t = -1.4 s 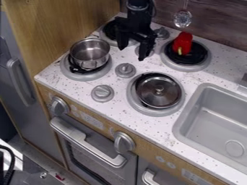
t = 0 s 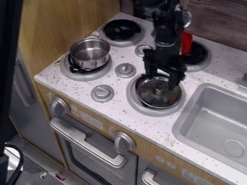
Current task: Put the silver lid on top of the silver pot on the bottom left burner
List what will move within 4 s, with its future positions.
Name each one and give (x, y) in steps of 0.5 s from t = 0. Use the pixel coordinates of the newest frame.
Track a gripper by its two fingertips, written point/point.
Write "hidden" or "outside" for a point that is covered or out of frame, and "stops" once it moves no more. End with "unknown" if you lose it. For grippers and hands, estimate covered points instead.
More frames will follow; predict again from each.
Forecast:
silver lid: (159, 92) (159, 92) (159, 92) (152, 85) (130, 55) (108, 42) (88, 41) (83, 48) (86, 52)
black gripper: (150, 79)/(171, 89) (149, 82)/(171, 91) (147, 87)/(163, 96) (148, 86)/(155, 88) (125, 55)/(133, 58) (102, 41)/(110, 44) (83, 41)/(91, 44) (78, 47)/(87, 50) (80, 50)/(93, 54)

